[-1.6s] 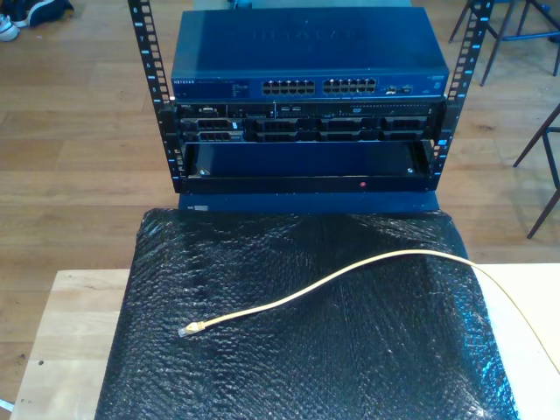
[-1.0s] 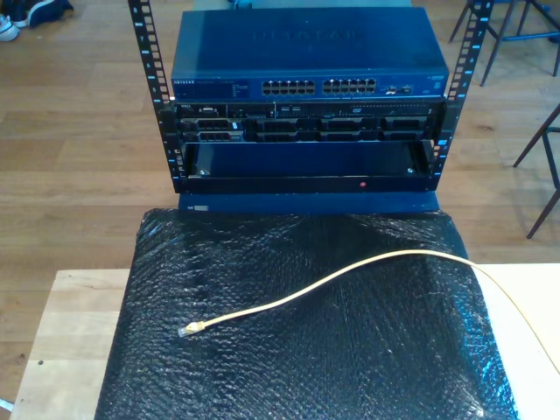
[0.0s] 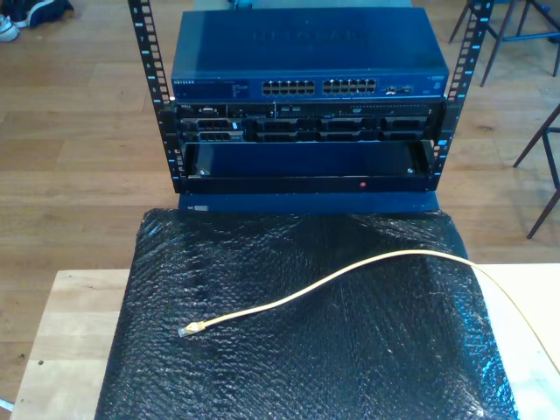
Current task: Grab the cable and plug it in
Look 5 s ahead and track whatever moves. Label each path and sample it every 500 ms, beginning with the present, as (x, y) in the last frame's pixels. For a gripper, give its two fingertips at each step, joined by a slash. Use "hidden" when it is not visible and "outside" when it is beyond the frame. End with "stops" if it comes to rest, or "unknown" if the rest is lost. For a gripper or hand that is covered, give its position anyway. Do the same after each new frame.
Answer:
left gripper: outside outside (44, 338)/(30, 411) (50, 342)/(40, 414) (54, 345)/(46, 415) (54, 348)/(47, 416) stops
right gripper: outside outside (454, 168)/(469, 224) (397, 188)/(414, 245) (345, 205)/(364, 263) (306, 224)/(327, 280) (263, 249)/(281, 303) (218, 275)/(229, 328) (201, 296)/(212, 347) (202, 310)/(212, 355) (203, 319)/(209, 348)

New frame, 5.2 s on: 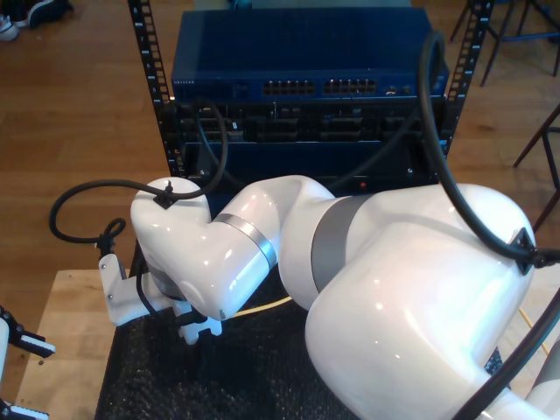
yellow ethernet cable: (369, 261) (369, 261) (369, 261) (369, 261) (371, 260) (377, 258) (384, 256) (398, 255) (432, 261) (459, 288) (461, 280)
left gripper: (54, 351)/(48, 417) (54, 351)/(48, 417) (54, 351)/(48, 417) (54, 350)/(48, 417) (53, 350)/(48, 417) (53, 350)/(48, 417) (53, 349)/(47, 417) (54, 349)/(48, 417) (60, 333)/(54, 401) (145, 296)/(135, 360) (229, 269)/(220, 330)
right gripper: (204, 321)/(208, 341) (206, 321)/(208, 334) (207, 320)/(208, 331) (207, 320)/(209, 331) (210, 317)/(211, 328) (221, 307)/(222, 318) (232, 297)/(233, 307) (254, 285)/(255, 297) (322, 268)/(320, 281) (382, 266)/(382, 285) (392, 243)/(392, 263)

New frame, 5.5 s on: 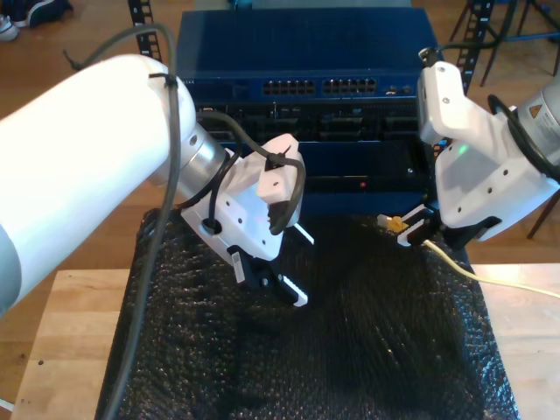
left gripper: (313, 242)/(304, 300) (332, 198)/(326, 257) (345, 171)/(341, 232) (350, 168)/(345, 228) (359, 157)/(352, 219) (371, 145)/(364, 210) (385, 143)/(376, 209) (389, 150)/(380, 214) (389, 158)/(378, 222) (388, 168)/(377, 228) (388, 177)/(379, 229)
right gripper: (403, 220)/(402, 241) (396, 208)/(395, 229) (392, 199)/(390, 221) (391, 198)/(389, 220) (390, 204)/(387, 225) (389, 209)/(387, 230) (388, 213)/(386, 234) (389, 208)/(387, 229) (396, 197)/(393, 219) stops

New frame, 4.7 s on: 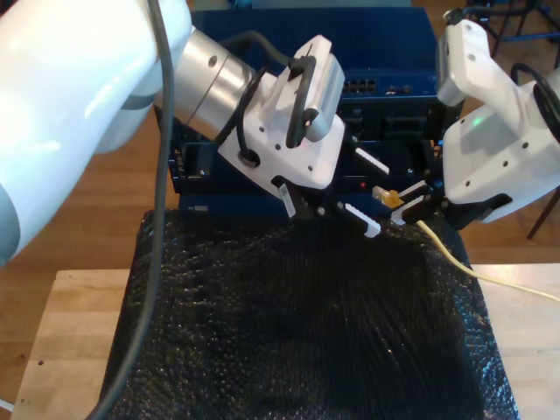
left gripper: (388, 172)/(377, 230) (388, 180)/(380, 228) (388, 181)/(380, 226) (388, 183)/(381, 223) (388, 185)/(381, 220) (388, 184)/(383, 217) (388, 187)/(384, 216) (388, 191)/(384, 216) (386, 195)/(383, 219) stops

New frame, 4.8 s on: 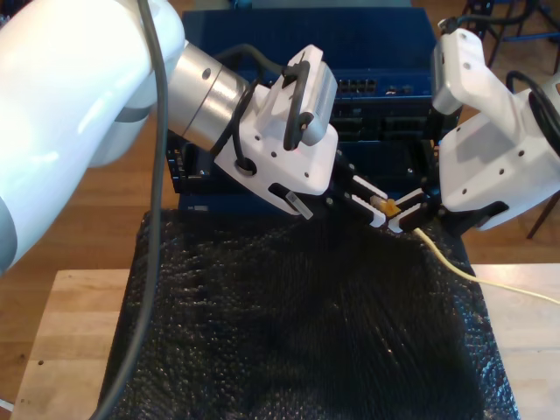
yellow ethernet cable: (458, 271) (458, 272) (458, 270) (457, 262) (455, 254) (455, 254) (456, 254) (454, 252) (450, 246) (447, 227) (444, 219)
left gripper: (387, 197)/(383, 219) (387, 197)/(383, 219) (385, 199)/(382, 216) (384, 188)/(381, 204) (382, 177)/(381, 192) (381, 178)/(378, 192) (379, 179)/(376, 192) (375, 177)/(371, 189) (367, 170)/(361, 181) (359, 153)/(353, 163) (350, 143)/(345, 152)
right gripper: (395, 204)/(392, 225) (395, 204)/(392, 225) (395, 205)/(392, 226) (397, 185)/(399, 230) (400, 165)/(405, 234) (405, 152)/(413, 229) (409, 138)/(420, 223) (415, 119)/(423, 213) (421, 91)/(421, 196) (394, 91)/(397, 199) (383, 86)/(386, 196)

